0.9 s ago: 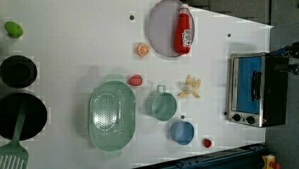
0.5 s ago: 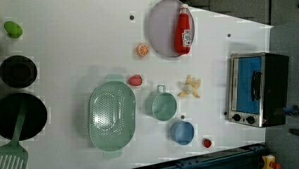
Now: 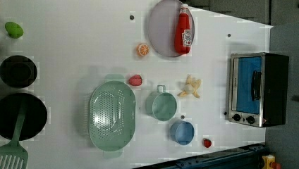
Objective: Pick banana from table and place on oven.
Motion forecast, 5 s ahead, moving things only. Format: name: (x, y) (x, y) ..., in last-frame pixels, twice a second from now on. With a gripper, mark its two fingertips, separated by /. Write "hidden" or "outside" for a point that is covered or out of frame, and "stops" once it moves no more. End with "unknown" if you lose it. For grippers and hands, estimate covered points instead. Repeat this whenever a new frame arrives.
peeled toy banana: (190, 87) (190, 87) (190, 87) (190, 87) (189, 88) (191, 85) (205, 84) (247, 81) (284, 77) (283, 81) (285, 87)
robot gripper: outside outside outside (194, 85)/(205, 99) (185, 90)/(196, 102) (187, 87)/(195, 95) (201, 85)/(206, 91) (244, 82)/(249, 90) (282, 77)/(287, 86) (282, 80)/(286, 88) (285, 86)/(289, 93)

